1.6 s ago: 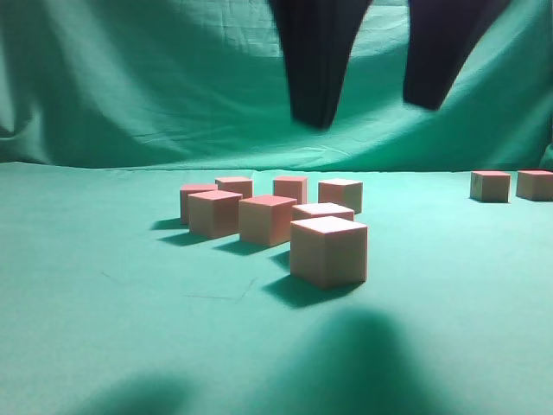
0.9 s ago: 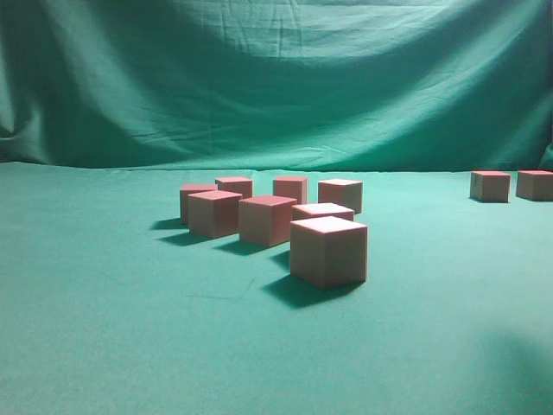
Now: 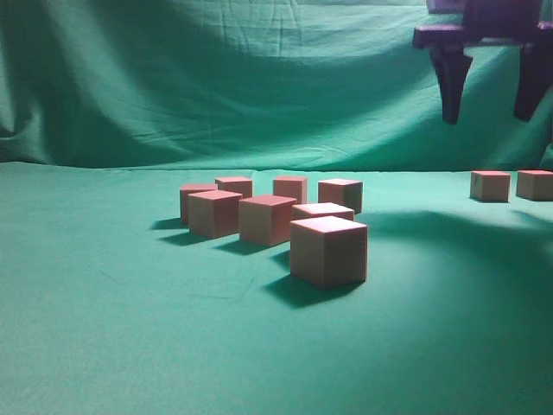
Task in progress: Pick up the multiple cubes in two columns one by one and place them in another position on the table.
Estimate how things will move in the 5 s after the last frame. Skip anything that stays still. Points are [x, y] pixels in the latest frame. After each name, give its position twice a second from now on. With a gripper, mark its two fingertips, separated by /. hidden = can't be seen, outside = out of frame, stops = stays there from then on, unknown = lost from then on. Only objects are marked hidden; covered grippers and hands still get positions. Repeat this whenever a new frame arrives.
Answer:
pink cube with dark mark: [490, 186] [490, 186] [490, 186] [485, 185] [462, 177] [356, 125] [251, 73] [163, 47] [198, 175] [218, 224] [227, 254]
black two-finger gripper: [450, 122]/[523, 118] [449, 148]/[517, 142] [447, 174]/[512, 166] [454, 185]/[503, 179] [443, 181]/[478, 179] [328, 125]/[373, 126] [212, 69]/[269, 73] [117, 42]/[181, 47] [167, 193]/[212, 183] [196, 244]/[230, 230] [205, 276]/[239, 259]

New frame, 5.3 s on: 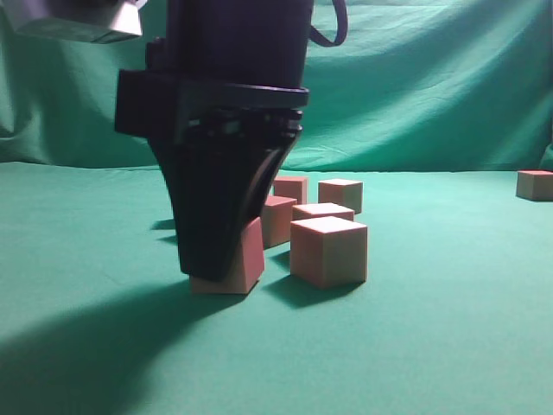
black two-finger gripper: [205, 277]/[239, 260] [200, 284]/[241, 258] [189, 297]/[243, 254] [166, 252]/[227, 200] outside outside outside [533, 106]/[551, 103] [512, 178]/[551, 175] [504, 197]/[551, 195] outside

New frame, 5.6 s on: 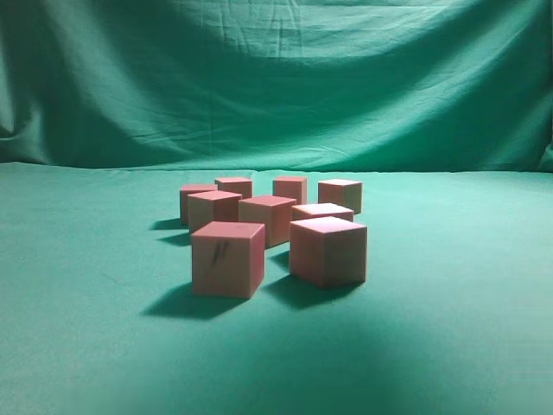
pink cube: hidden hidden hidden [61, 62] [95, 139] [129, 217] [141, 248] stops
black two-finger gripper: outside outside outside [17, 93]/[102, 85] [57, 170]/[133, 155] [96, 248]/[164, 226] [90, 283]/[187, 247] [60, 211]/[190, 174] outside outside outside

